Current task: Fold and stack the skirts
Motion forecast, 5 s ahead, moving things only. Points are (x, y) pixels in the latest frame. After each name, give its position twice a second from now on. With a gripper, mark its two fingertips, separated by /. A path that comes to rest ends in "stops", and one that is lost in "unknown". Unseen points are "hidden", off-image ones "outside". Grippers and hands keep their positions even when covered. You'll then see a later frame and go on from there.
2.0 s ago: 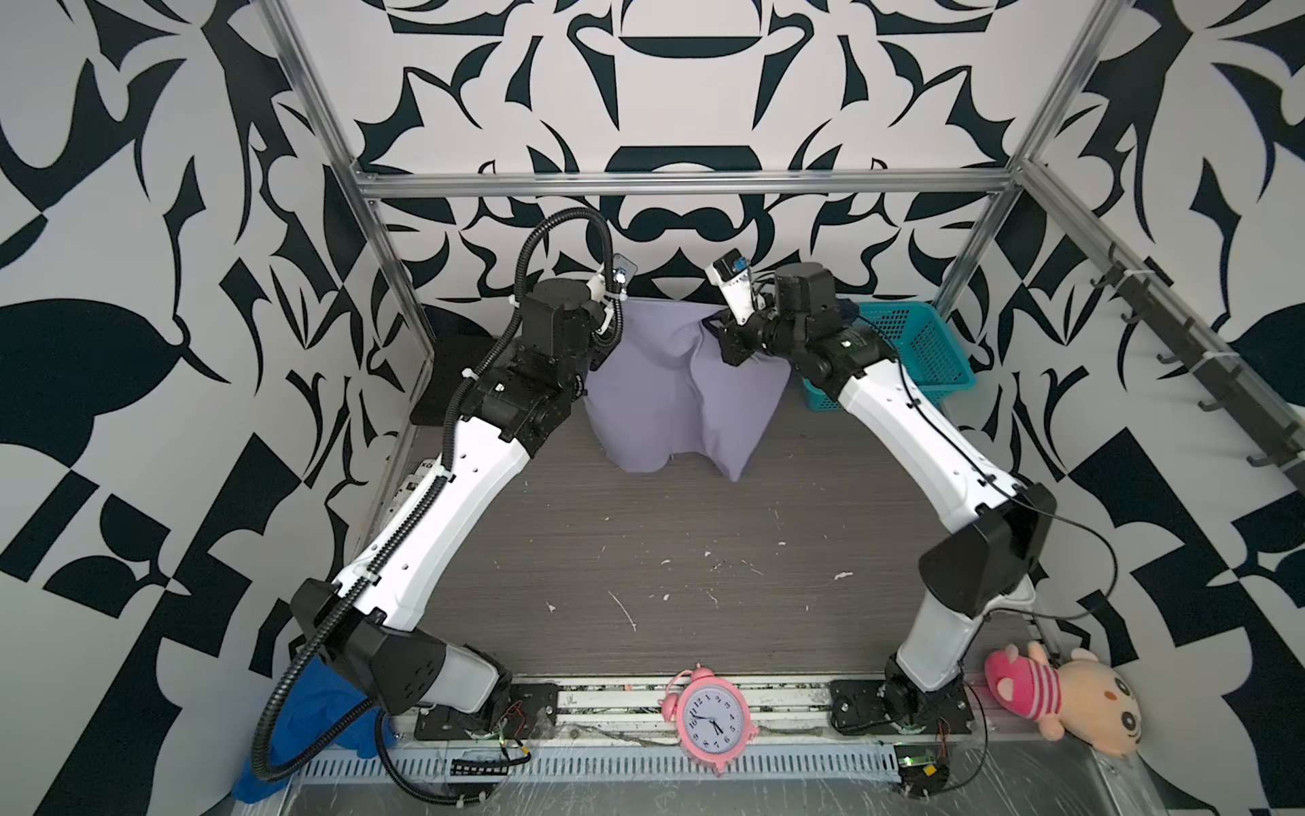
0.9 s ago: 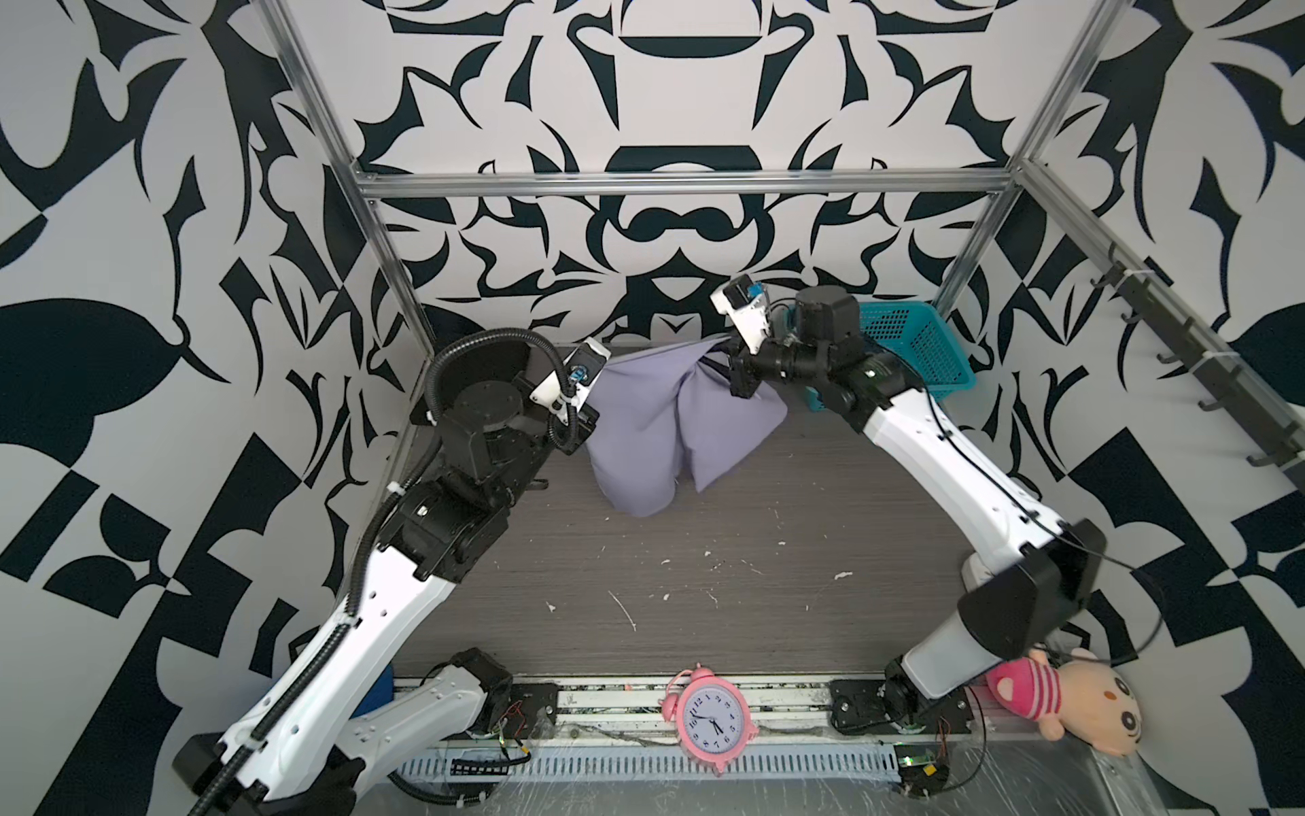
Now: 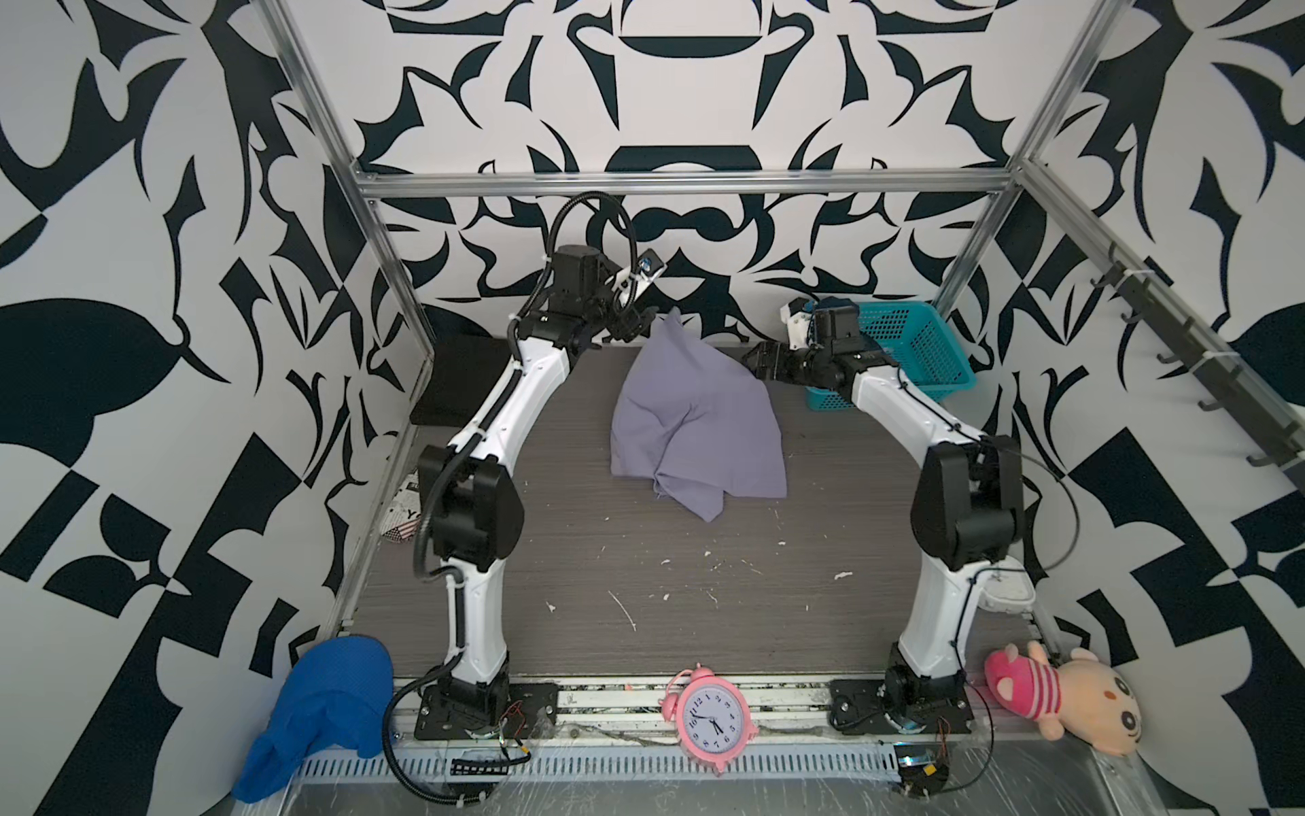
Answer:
robot's left gripper: (629, 274)/(655, 306) (569, 344)/(614, 361) (571, 431)/(601, 428) (591, 431)/(606, 429) (601, 420)/(602, 420) (583, 434)/(602, 430) (591, 452)/(618, 442) (607, 438)/(607, 438) (573, 378)/(576, 377) (551, 406)/(581, 400) (605, 520)/(638, 508)
robot's right gripper: (742, 360)/(773, 364) (760, 367)/(798, 373) (756, 423)/(792, 435) (779, 454)/(811, 475) (789, 469)/(789, 470) (803, 460)/(803, 460) (804, 461)/(804, 461) (806, 456)/(807, 456) (809, 462)/(809, 462) (802, 471)/(802, 471) (796, 475)/(797, 476)

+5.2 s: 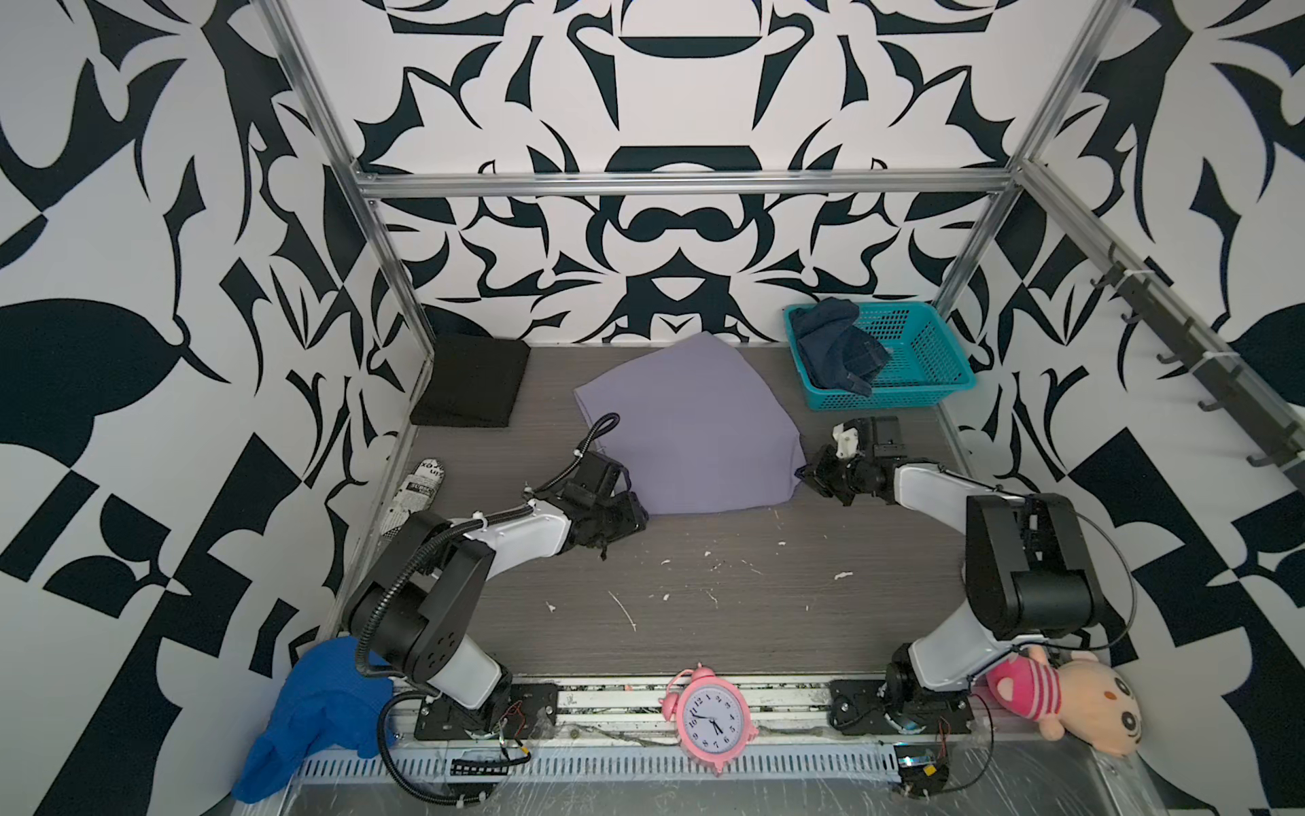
lavender skirt: (695, 426) (695, 426) (689, 431) (681, 445) (687, 462) (686, 468) (680, 460) stops
robot's left gripper: (622, 525)/(646, 515) (614, 517)/(641, 506) (623, 509)/(625, 508) (596, 518)/(598, 517) (591, 519)/(592, 519) (574, 501)/(575, 500) (559, 481)/(561, 480) (556, 469)/(557, 469) (522, 444)/(554, 435) (546, 442)/(570, 436) (576, 453)/(593, 446)
robot's right gripper: (797, 474)/(797, 475) (797, 474)/(798, 474) (798, 474)/(798, 474) (807, 502)/(807, 503) (820, 471)/(821, 471) (783, 420)/(783, 420) (763, 397)/(763, 397) (751, 390)/(751, 390) (727, 351)/(745, 362) (724, 375)/(732, 378) (710, 436)/(714, 437)

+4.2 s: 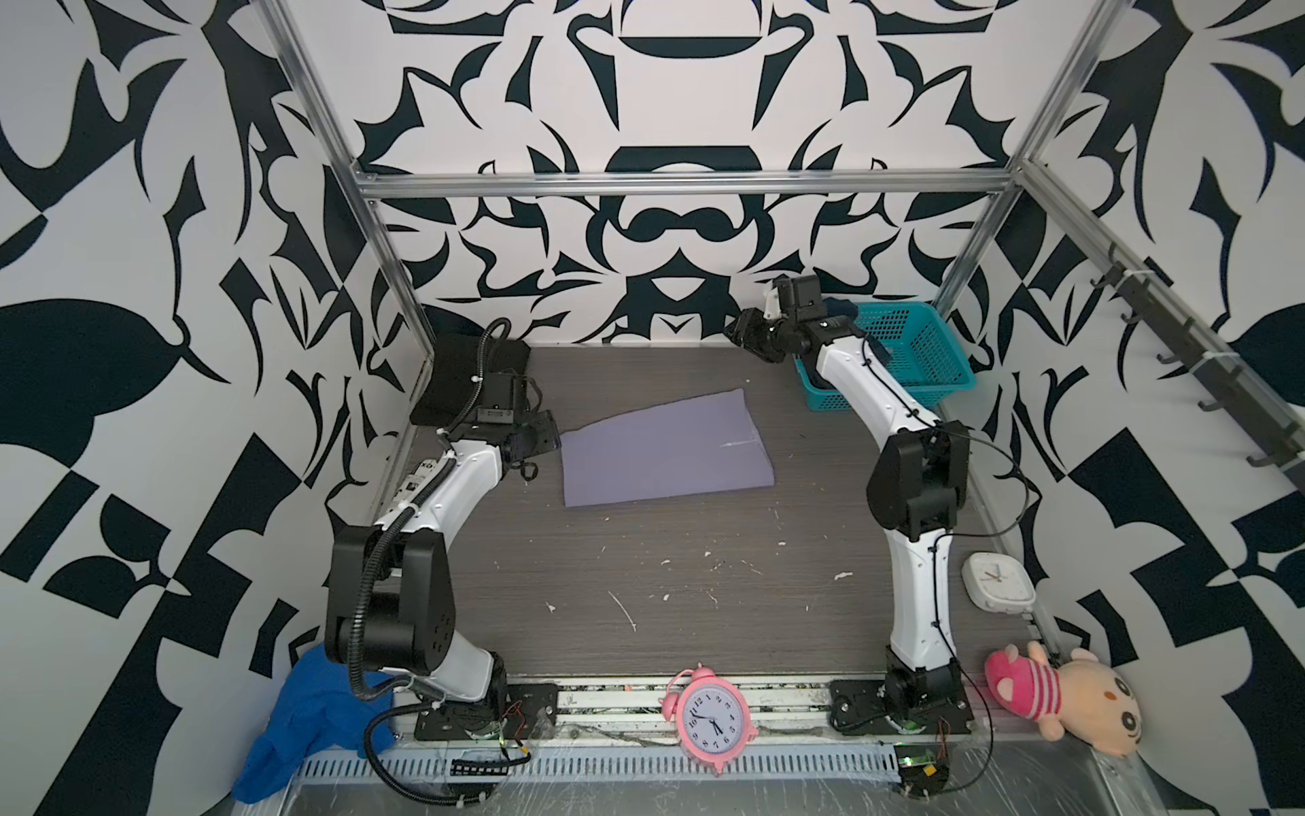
robot's left gripper: (522, 438)/(553, 429) (568, 452)/(589, 446) (576, 451)/(592, 444) (583, 454)/(602, 448) (580, 442)/(599, 435) (598, 495)/(612, 488) (571, 494)/(589, 485) (547, 483)/(582, 463) (572, 479)/(597, 463) (589, 475)/(594, 472) (574, 472)/(575, 472)
robot's right gripper: (724, 330)/(742, 341) (711, 415)/(716, 416) (713, 434)/(716, 435) (739, 470)/(741, 471) (717, 446)/(720, 448) (695, 491)/(696, 492) (721, 489)/(723, 491) (758, 464)/(769, 470) (764, 463)/(784, 476) (758, 459)/(773, 468) (762, 450)/(783, 458)

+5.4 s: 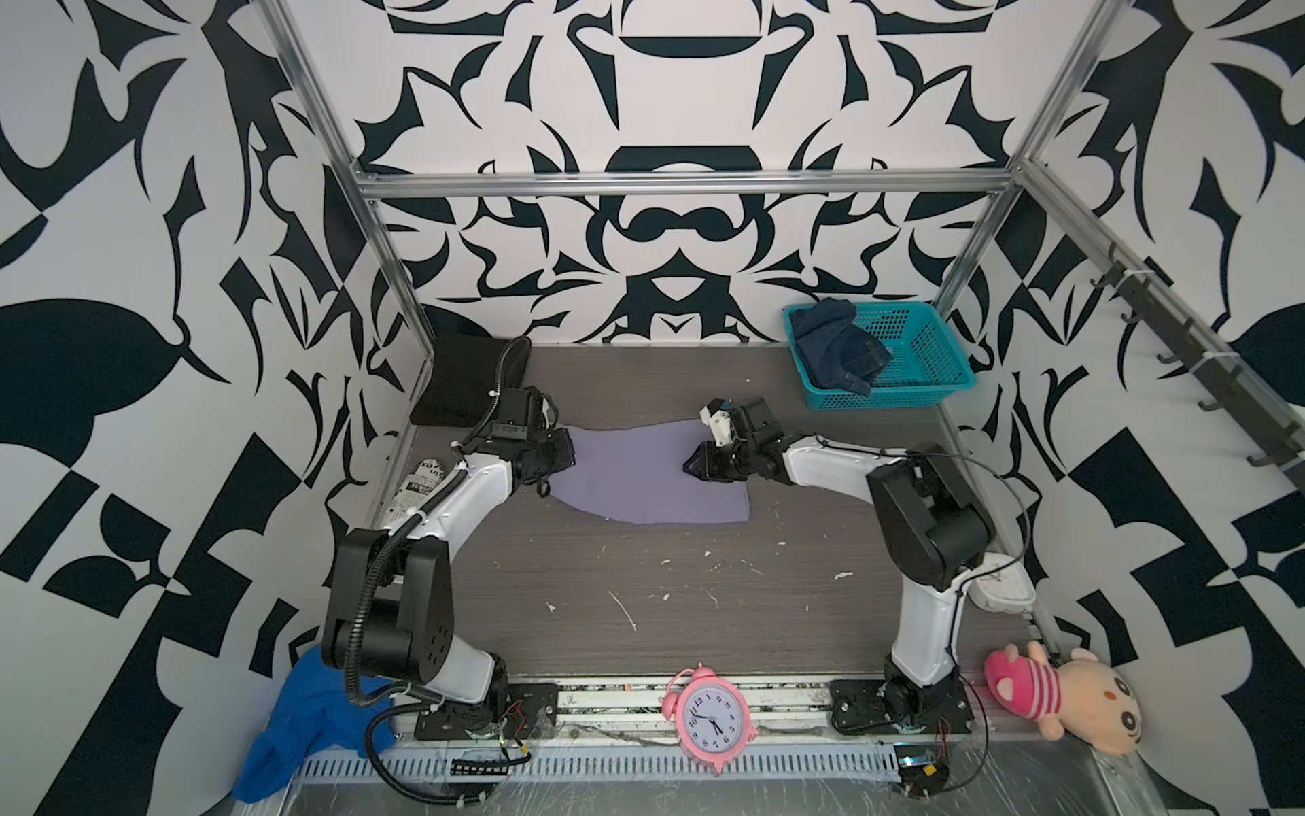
lavender skirt: (655, 471) (661, 467) (673, 469) (680, 469) stops
robot's left gripper: (564, 452)/(566, 452) (591, 424)/(594, 424) (637, 423)/(639, 424) (668, 428)/(670, 428) (673, 432)/(675, 432) (669, 427)/(671, 427) (672, 425)/(674, 425) (697, 432)/(699, 432) (703, 444)/(715, 444) (722, 422)/(748, 421) (654, 433)/(660, 433)
robot's right gripper: (686, 467)/(694, 468) (675, 476)/(679, 476) (674, 475)/(678, 475) (671, 473)/(674, 473) (670, 470)/(680, 472) (720, 458)/(732, 464) (721, 471)/(726, 473) (721, 471)/(725, 473) (721, 471)/(725, 473) (725, 472)/(729, 474) (733, 477)/(737, 479)

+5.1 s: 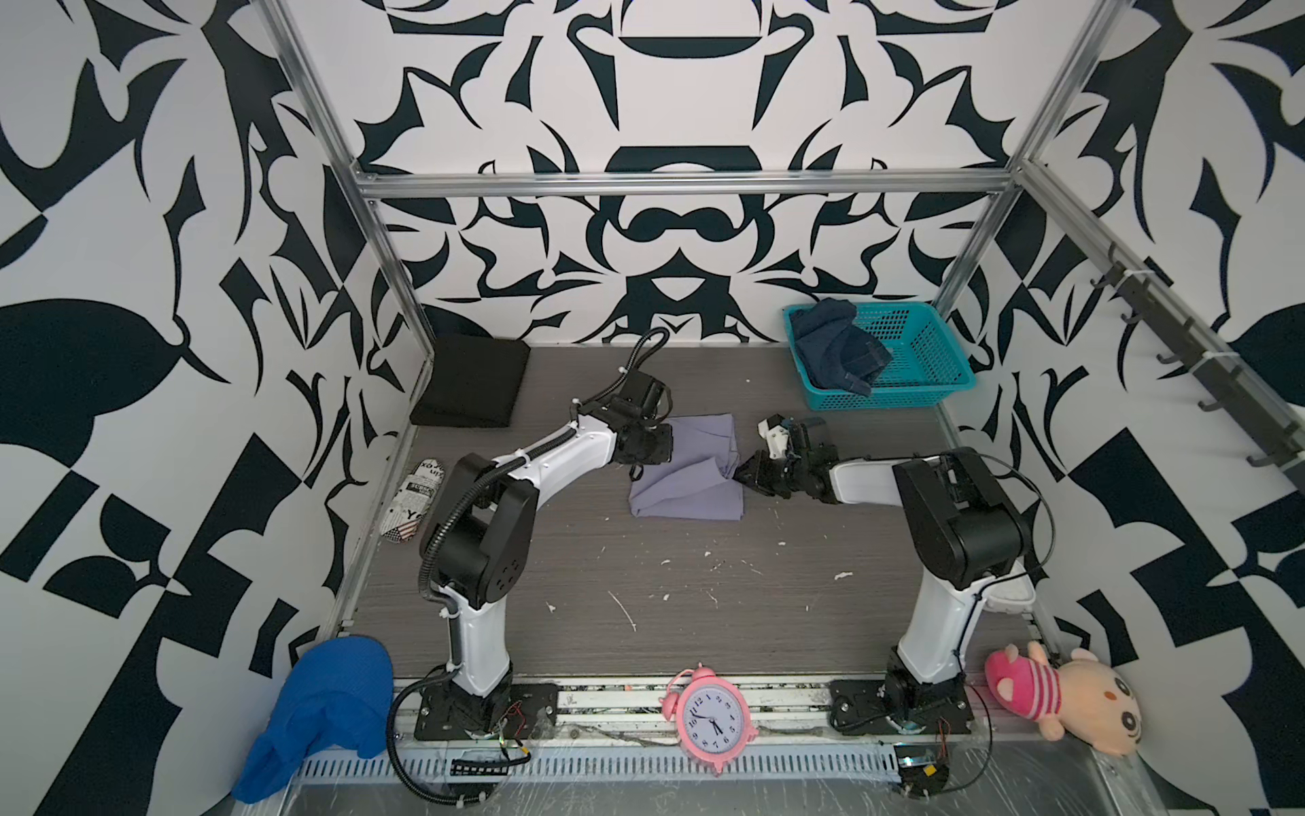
robot's left gripper: (660, 448)/(663, 448) (696, 492)/(696, 493) (699, 471)/(699, 471) (657, 495)/(657, 495) (647, 504)/(647, 504) (654, 407)/(657, 406) (657, 432)/(658, 432) (625, 424)/(635, 418) (598, 456)/(633, 439) (626, 473)/(655, 461) (642, 466)/(649, 463)
robot's right gripper: (732, 476)/(736, 478) (731, 475)/(735, 476) (736, 473)/(739, 475) (682, 489)/(685, 489) (698, 512)/(701, 513) (710, 418)/(712, 418) (708, 441)/(709, 442) (706, 435)/(714, 437) (715, 439)/(740, 447) (713, 464)/(732, 471) (704, 463)/(719, 468)

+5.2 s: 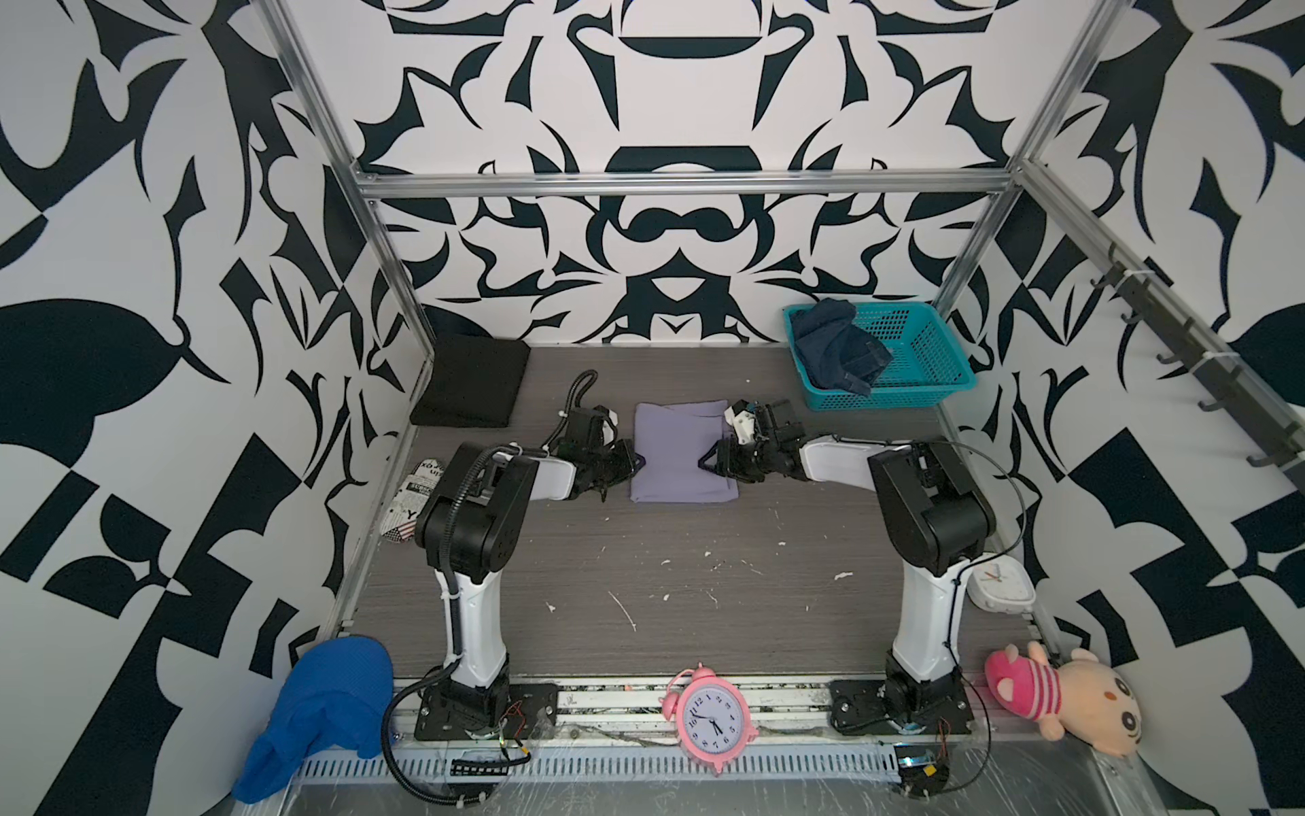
lavender skirt: (683, 453) (681, 451) (681, 451) (684, 452) (651, 440) (587, 418) (527, 395) (503, 374) (488, 360) (482, 370) (479, 367)
robot's left gripper: (644, 462)/(645, 461) (633, 454)/(655, 443) (636, 444)/(657, 433) (654, 449)/(658, 447) (632, 430)/(633, 430) (571, 389)/(573, 390) (511, 369)/(513, 369) (488, 345)/(490, 345) (461, 324)/(463, 325) (449, 350)/(451, 350) (432, 332)/(450, 341)
robot's right gripper: (699, 464)/(715, 469) (700, 465)/(714, 469) (700, 464)/(713, 468) (701, 464)/(713, 468) (700, 441)/(722, 446) (690, 440)/(712, 441) (684, 449)/(706, 450) (682, 451)/(705, 452) (683, 454)/(705, 455) stops

